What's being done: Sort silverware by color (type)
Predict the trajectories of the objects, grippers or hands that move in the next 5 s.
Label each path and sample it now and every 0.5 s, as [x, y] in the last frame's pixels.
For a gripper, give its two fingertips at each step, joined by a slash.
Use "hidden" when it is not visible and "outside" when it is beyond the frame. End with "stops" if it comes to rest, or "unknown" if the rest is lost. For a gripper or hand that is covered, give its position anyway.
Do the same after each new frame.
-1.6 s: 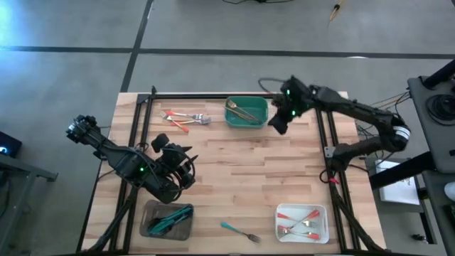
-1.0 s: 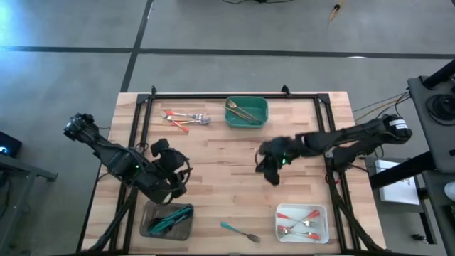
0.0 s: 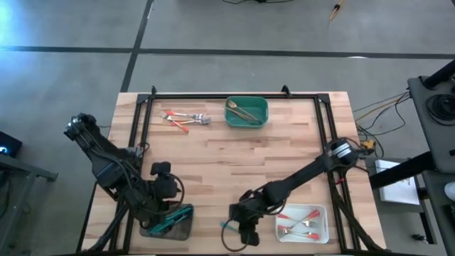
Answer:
teal-handled fork: [241, 233] [241, 233] [241, 233] [241, 233] [241, 230] [241, 225] [242, 217] [230, 178] [225, 140] [217, 142] [216, 141]
robot's left gripper: [180, 192]/[180, 201] [178, 195]/[177, 204] [176, 200]/[173, 209] [175, 199]/[173, 208] [174, 199]/[171, 208] [173, 198]/[171, 207] [174, 196]/[172, 205] [183, 182]/[184, 190] [195, 155]/[201, 161] [203, 142]/[210, 146] [205, 135]/[213, 139]
robot's right gripper: [239, 233]/[239, 231] [244, 235]/[244, 231] [244, 231]/[243, 225] [244, 235]/[243, 229] [242, 227]/[242, 221] [242, 222]/[242, 220] [244, 214]/[244, 214] [234, 179]/[234, 179] [227, 142]/[227, 142] [219, 141]/[219, 141] [218, 139]/[218, 139]

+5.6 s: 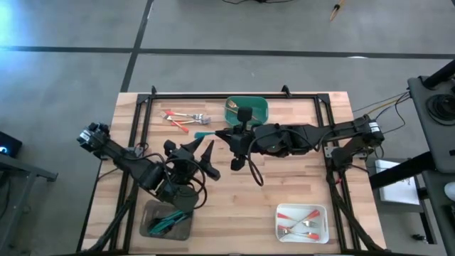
teal-handled fork: [214, 133] [212, 132] [211, 131] [208, 136] [197, 159] hidden hidden [171, 228] stops
robot's left gripper: [205, 135]/[213, 139] [201, 126]/[207, 130] [206, 128]/[206, 128] [205, 128]/[205, 128] [202, 150]/[202, 150] [172, 203]/[172, 203] [168, 211]/[168, 211] [171, 212]/[172, 217] [182, 198]/[186, 206] [205, 158]/[210, 165] [230, 148]/[233, 156]
robot's right gripper: [217, 132]/[217, 132] [216, 132]/[217, 132] [216, 132]/[216, 132] [218, 133]/[219, 129] [242, 135]/[243, 127] [250, 139]/[251, 134] [245, 144]/[246, 139] [245, 144]/[246, 139] [259, 133]/[260, 126] [268, 127]/[269, 120] [263, 130]/[264, 124]

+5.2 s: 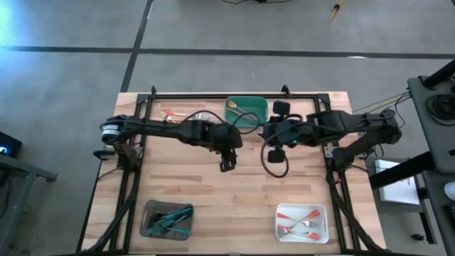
robot's left gripper: [235, 148]/[236, 156] [224, 145]/[223, 151] [209, 135]/[209, 141] [211, 126]/[212, 132] [217, 121]/[220, 126] [219, 118]/[221, 123] [219, 118]/[221, 123] [219, 118]/[221, 123] [219, 119]/[222, 124] [221, 119]/[223, 123] [222, 116]/[224, 121]
robot's right gripper: [259, 133]/[259, 127] [246, 144]/[246, 138] [239, 155]/[238, 150] [253, 151]/[249, 147] [264, 148]/[260, 144] [275, 132]/[271, 127] [262, 107]/[263, 101] [268, 109]/[270, 105] [281, 108]/[284, 104] [284, 112]/[287, 108] [284, 113]/[286, 109]

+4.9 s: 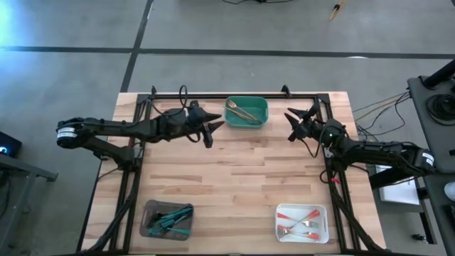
red-handled fork: hidden hidden hidden hidden hidden hidden hidden [177, 124] [177, 131] [178, 137] [178, 138]
red-handled fork: hidden hidden [184, 114] [184, 114] [184, 114] [184, 115] [184, 115] [184, 115] [180, 113] [175, 110] [174, 110]
robot's left gripper: [222, 116]/[224, 121] [213, 118]/[216, 123] [196, 116]/[199, 120] [190, 120]/[193, 123] [192, 123]/[194, 127] [189, 121]/[190, 125] [184, 121]/[186, 124] [185, 122]/[188, 125] [186, 124]/[187, 125] [189, 117]/[189, 117] [185, 124]/[185, 124]

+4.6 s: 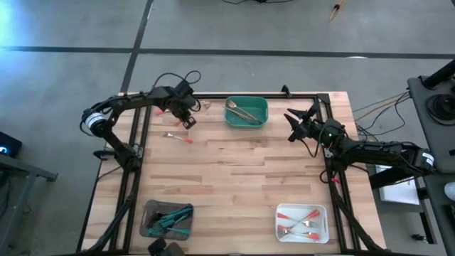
red-handled fork: [192, 114] [189, 120] [187, 123] [187, 123] [188, 123] [188, 122] [192, 116] [207, 112] [221, 119] [230, 128] [231, 127]
gold utensil: [193, 113] [188, 119] [185, 123] [184, 124] [184, 124] [184, 124] [184, 124] [184, 124] hidden hidden hidden
robot's left gripper: [188, 117]/[188, 117] [184, 125]/[184, 125] [183, 124]/[184, 126] [187, 121]/[188, 122] [188, 121]/[190, 122] [189, 121]/[189, 121] [190, 110]/[190, 110] [207, 112]/[207, 112] [223, 117]/[223, 117] [232, 123]/[232, 123] [233, 121]/[233, 121]

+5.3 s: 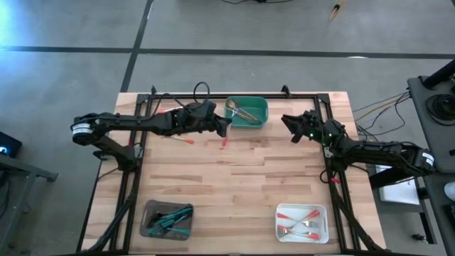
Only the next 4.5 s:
red-handled fork: [230, 127] [230, 126] [236, 121] [242, 115] [248, 110] [247, 107] [248, 104] [247, 100] stops
robot's left gripper: [232, 120]/[232, 120] [232, 121]/[232, 121] [236, 117]/[236, 117] [245, 109]/[245, 109] [249, 107]/[249, 107] [249, 106]/[249, 106] [249, 99]/[249, 99] [247, 98]/[247, 98] stops
robot's right gripper: [280, 118]/[282, 115] [280, 115]/[281, 113] [272, 123]/[274, 122] [261, 123]/[264, 122] [247, 121]/[250, 120] [244, 118]/[247, 118] [243, 116]/[246, 115] [246, 113]/[248, 112] [246, 114]/[249, 113] [249, 116]/[252, 115]

